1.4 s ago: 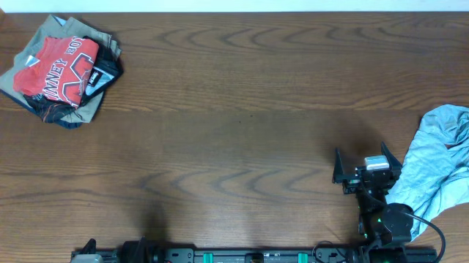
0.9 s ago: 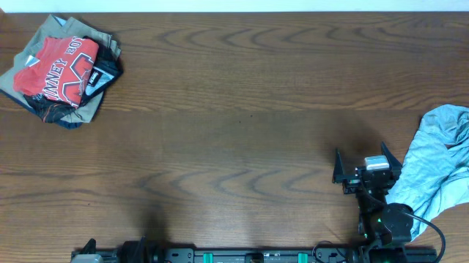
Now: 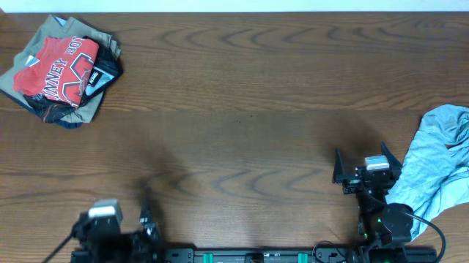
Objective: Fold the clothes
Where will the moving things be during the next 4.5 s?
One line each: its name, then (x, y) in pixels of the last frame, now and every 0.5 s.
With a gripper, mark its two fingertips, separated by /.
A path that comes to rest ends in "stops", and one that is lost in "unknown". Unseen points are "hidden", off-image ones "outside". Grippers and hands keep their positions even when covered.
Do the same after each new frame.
robot's left gripper: (102, 200)/(147, 195) (119, 156)/(160, 155) (122, 149)/(162, 148) stops

